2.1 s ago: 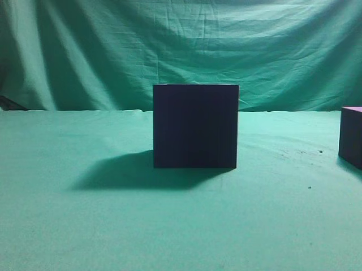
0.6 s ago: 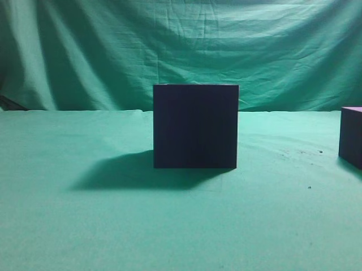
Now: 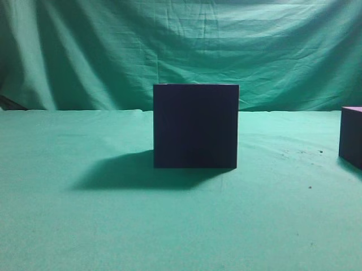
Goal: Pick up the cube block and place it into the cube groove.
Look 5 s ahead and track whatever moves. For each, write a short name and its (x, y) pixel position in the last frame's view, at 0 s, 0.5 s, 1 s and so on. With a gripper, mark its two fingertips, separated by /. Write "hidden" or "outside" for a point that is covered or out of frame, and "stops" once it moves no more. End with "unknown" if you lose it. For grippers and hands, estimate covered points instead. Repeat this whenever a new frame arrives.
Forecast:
small purple cube block: (361, 137) (361, 137) (361, 137) (361, 137) (352, 120) (314, 49) (277, 31) (241, 43) (210, 53) stops
large dark box with cube groove: (196, 126) (196, 126) (196, 126) (196, 126) (196, 126) (196, 126) (199, 126) (205, 126) (210, 126) stops
robot gripper: outside outside (357, 85)/(361, 85) (341, 97)/(361, 97) (334, 113)/(358, 114) (288, 42)/(341, 45) (248, 24)/(311, 27) (211, 36)/(273, 37) (179, 46)/(242, 45) stops

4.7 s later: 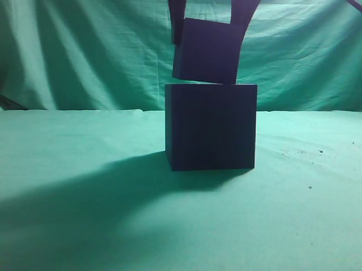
small purple cube block: (208, 51) (211, 57) (212, 58) (217, 58) hidden hidden hidden hidden hidden hidden hidden
robot gripper: (176, 44)/(240, 44) (180, 49)/(243, 49) (181, 51)/(244, 50) (185, 53)/(251, 52) outside outside outside outside outside outside outside

